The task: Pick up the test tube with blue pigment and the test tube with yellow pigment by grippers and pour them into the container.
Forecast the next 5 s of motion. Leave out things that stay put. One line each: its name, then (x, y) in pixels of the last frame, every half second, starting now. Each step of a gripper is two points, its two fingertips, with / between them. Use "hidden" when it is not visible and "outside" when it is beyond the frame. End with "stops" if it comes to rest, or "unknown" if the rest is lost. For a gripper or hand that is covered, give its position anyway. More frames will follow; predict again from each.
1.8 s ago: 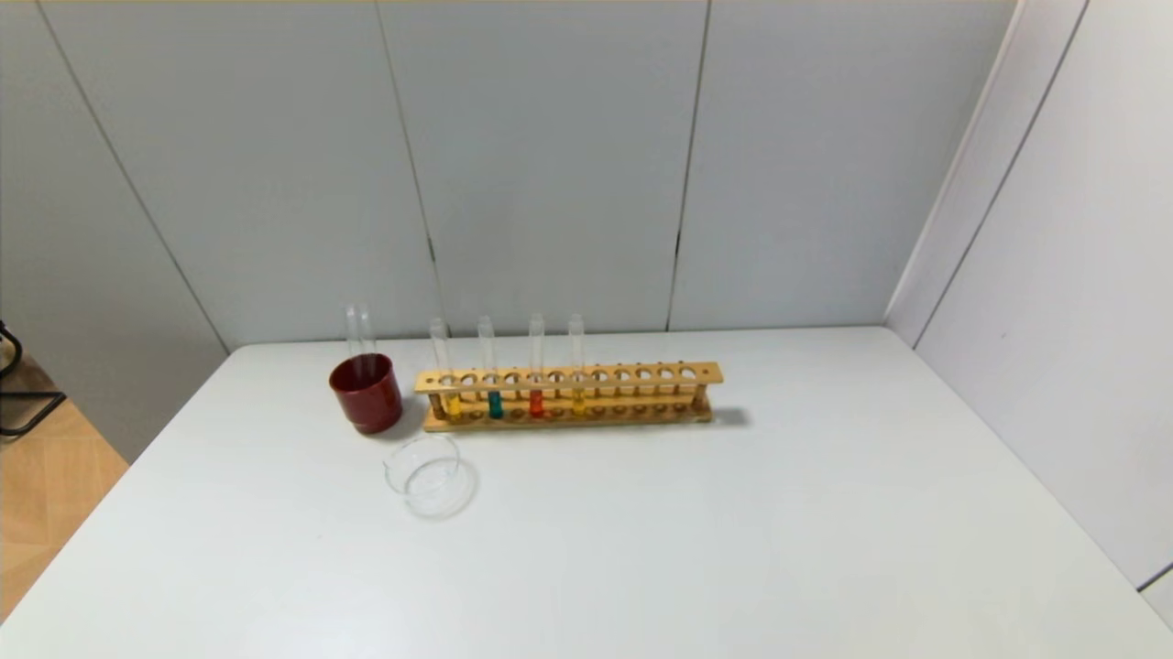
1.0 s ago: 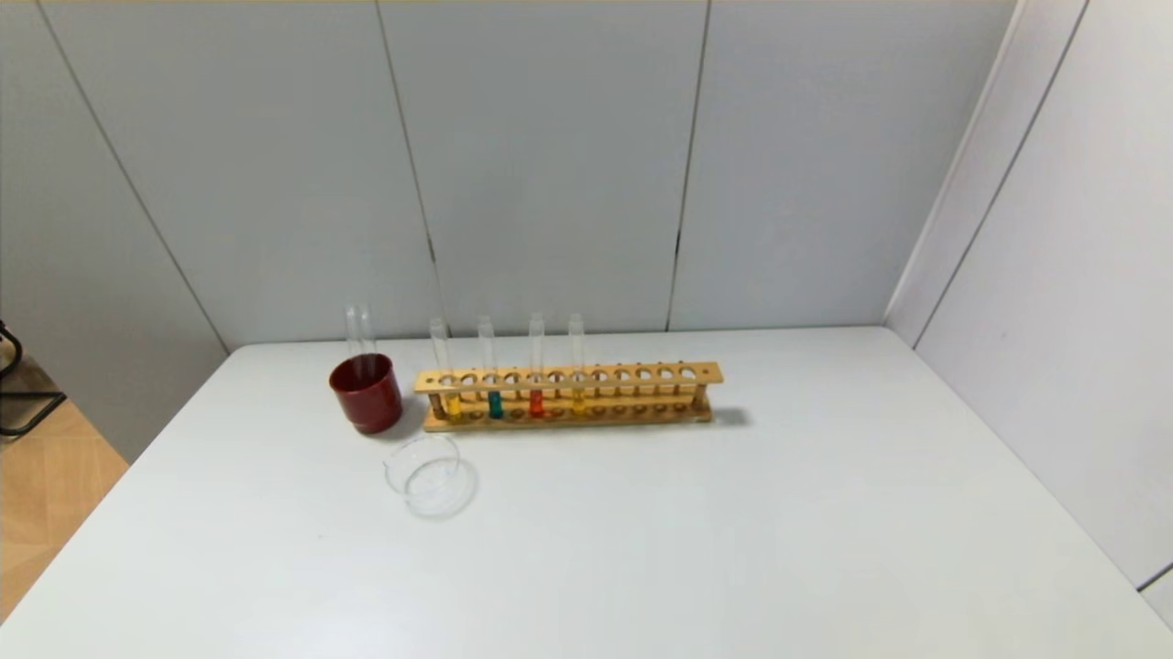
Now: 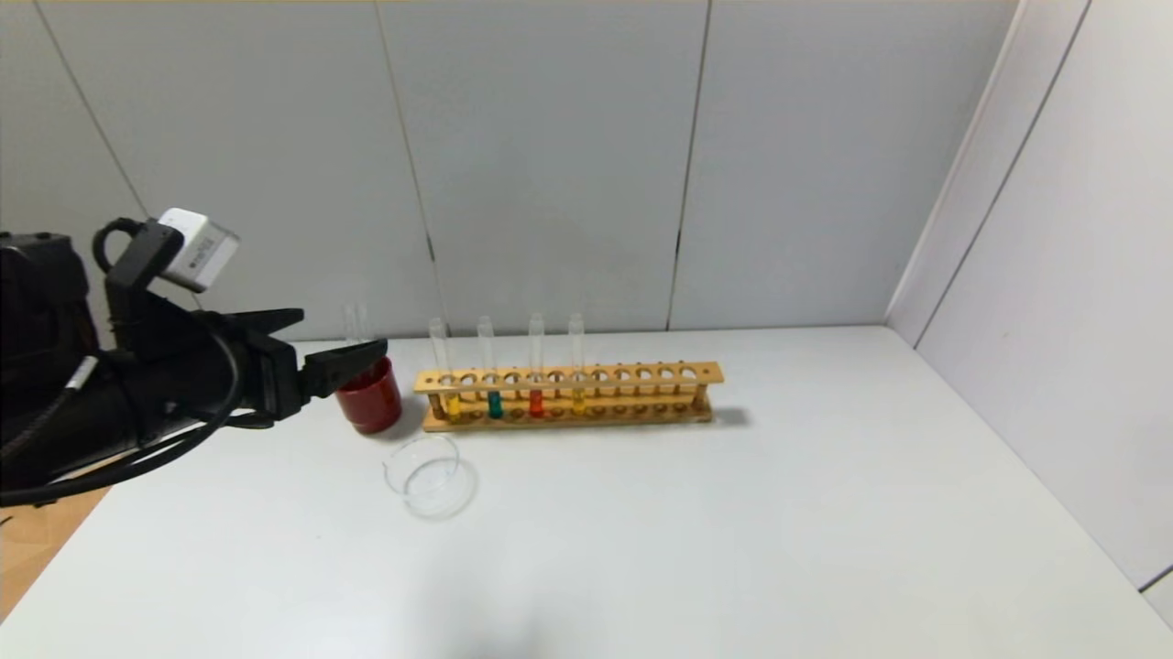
test tube with yellow pigment: (445, 368) (445, 368) (445, 368) (445, 368) (445, 368) (439, 338) (431, 303) (418, 272) (334, 296) (296, 375) (291, 438)
robot's left gripper: (301, 311)/(380, 336) (364, 320)/(431, 341) (391, 335)/(452, 353) (400, 335)/(460, 353) (414, 340)/(456, 353) (440, 342)/(448, 345) (442, 325)/(451, 327) (408, 224)/(419, 226) (324, 246)/(336, 251) (300, 341)/(312, 349) (314, 411)/(323, 421)

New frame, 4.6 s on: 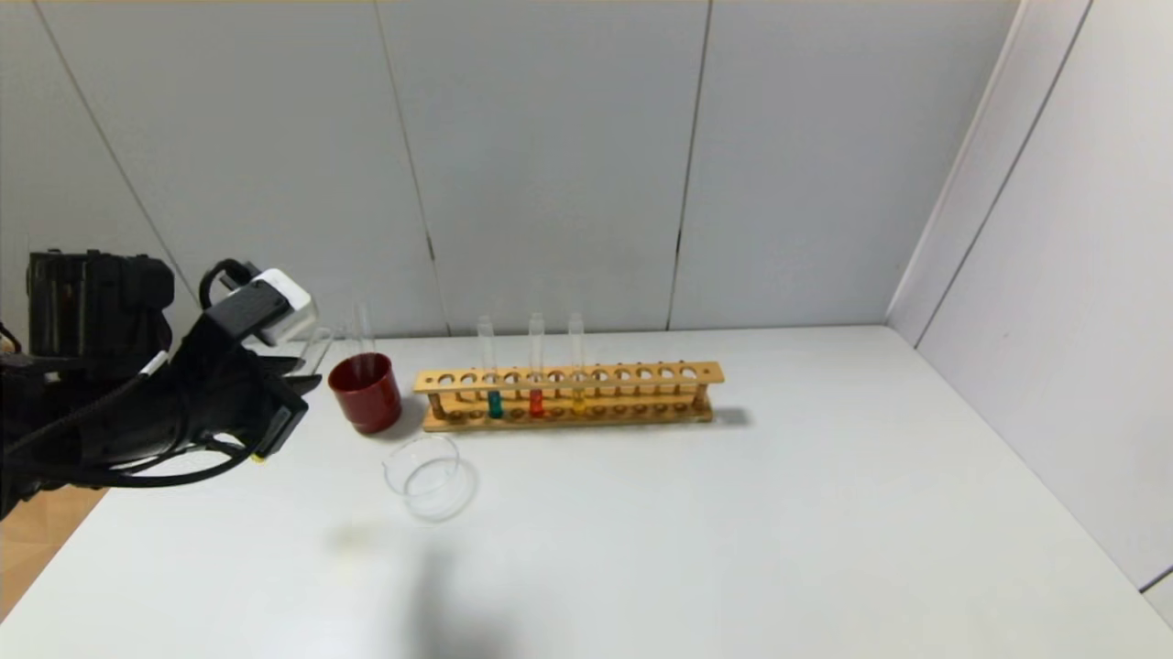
test tube with yellow pigment: (291, 395) (291, 449) (300, 455) (311, 451) (319, 448) (327, 447) (331, 446) (330, 441) (330, 434) (332, 429) (336, 425)
robot's left gripper: (300, 363)/(311, 372) (320, 414)/(328, 424) (335, 421)/(340, 433) (335, 413)/(338, 426) (341, 411)/(342, 423) (355, 417)/(355, 430) (349, 419)/(349, 431) (343, 421)/(342, 433) (350, 426)/(348, 438) (361, 426)/(359, 438) (362, 421)/(359, 433)

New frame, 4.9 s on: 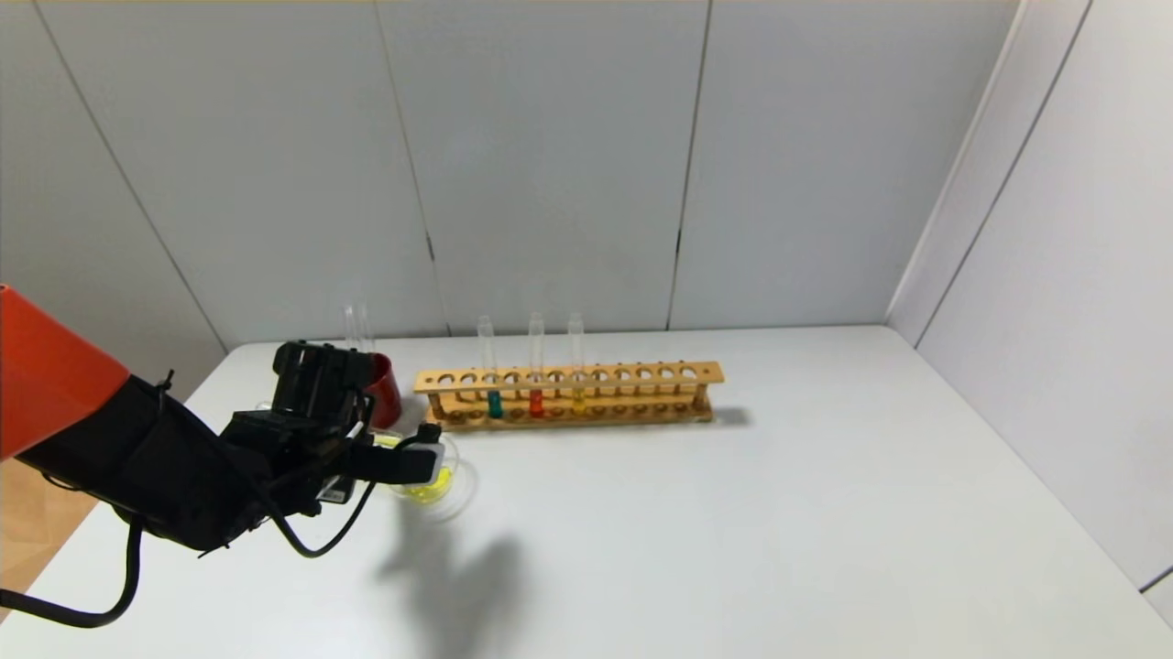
test tube with yellow pigment: (335, 427) (337, 422) (339, 414) (341, 410) (343, 414) (335, 388) (331, 367) (333, 339) (352, 332) (369, 327) (371, 343)
robot's left gripper: (361, 421)/(358, 433) (365, 421)/(362, 432) (367, 414)/(362, 425) (369, 411)/(364, 422) (371, 415)/(366, 426) (362, 379)/(361, 391) (335, 341)/(347, 349) (319, 293)/(333, 294) (336, 273)/(348, 274) (369, 295)/(379, 296) (364, 301)/(380, 303)

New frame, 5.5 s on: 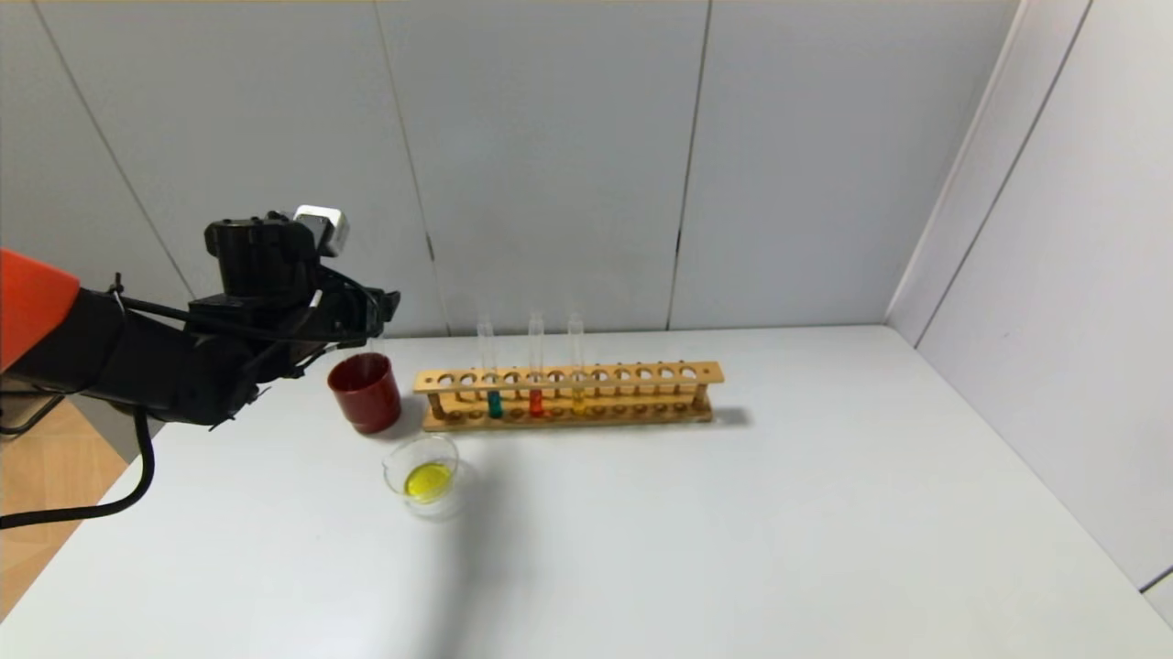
test tube with blue pigment: (489, 366) (489, 366) (489, 366) (489, 366) (489, 366) (489, 366) (489, 366) (489, 364) (486, 337) (453, 270) (371, 294)
robot's left gripper: (326, 281)/(392, 287) (325, 249)/(406, 268) (382, 309)/(441, 338) (424, 320)/(476, 351) (464, 332)/(512, 361) (472, 331)/(519, 357) (477, 335)/(519, 358) (495, 341)/(506, 347) (496, 323)/(503, 328) (467, 222)/(476, 226) (372, 253)/(382, 263)

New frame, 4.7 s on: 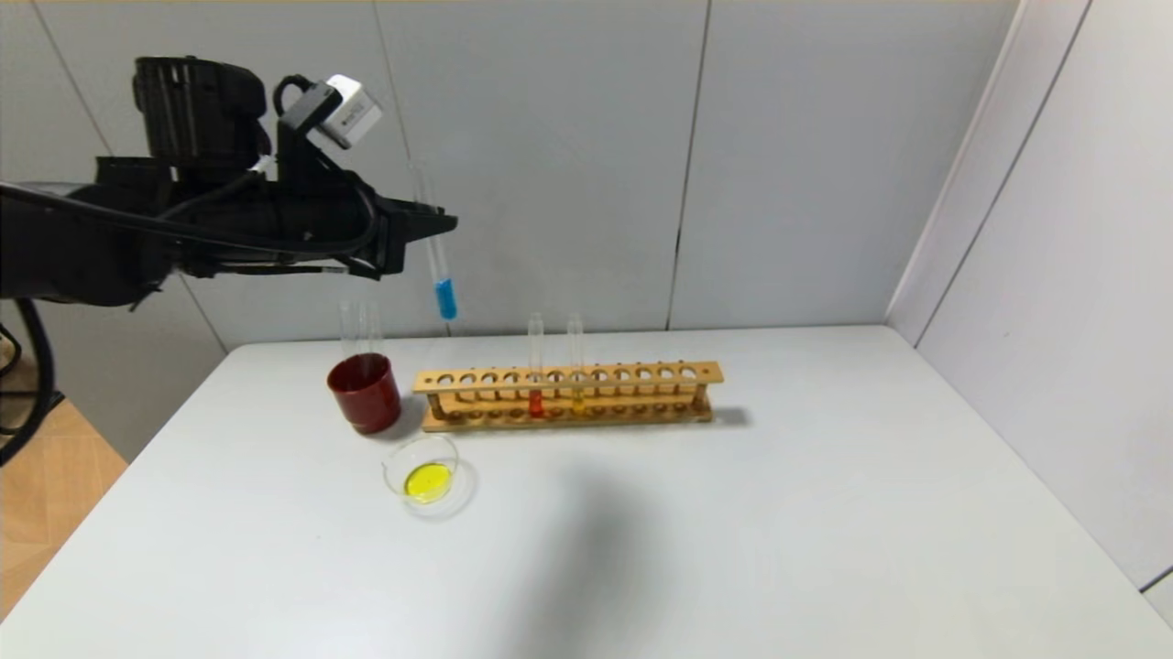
test tube with blue pigment: (436, 243) (338, 319) (317, 375) (302, 430) (321, 431) (339, 427) (348, 425) (351, 424) (349, 423) (353, 421) (361, 417)
robot's left gripper: (440, 207)/(450, 212) (348, 285)/(357, 296) (335, 381)/(339, 394) (331, 416)/(333, 429) (346, 419)/(346, 433) (352, 412)/(352, 425) (352, 413)/(350, 426) (351, 419)/(348, 432) (344, 423)/(341, 435) (351, 422)/(347, 435) (363, 422)/(359, 435)

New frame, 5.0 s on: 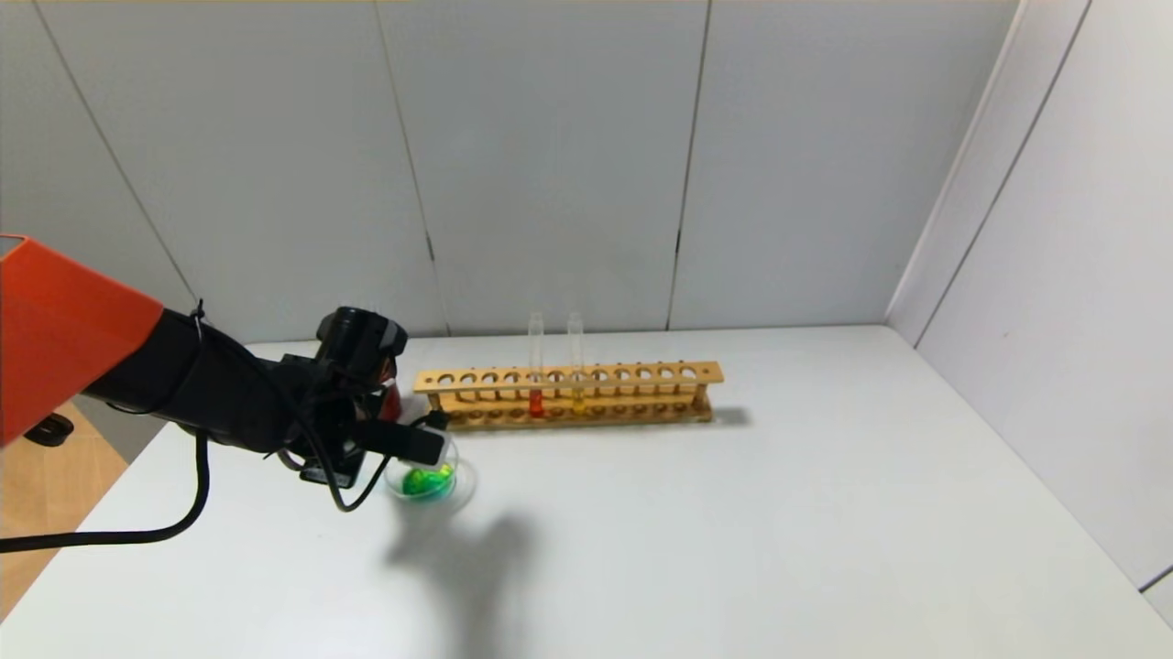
test tube with blue pigment: (361, 417) (367, 415) (368, 414) (376, 410) (384, 406) (390, 403) (395, 399) (399, 396) (403, 392) (407, 388) (411, 386)
robot's left gripper: (363, 422)/(359, 435) (368, 418)/(364, 430) (369, 417)/(364, 429) (367, 407)/(360, 418) (369, 402)/(362, 413) (366, 394)/(357, 405) (365, 396)/(356, 406) (373, 392)/(363, 402) stops

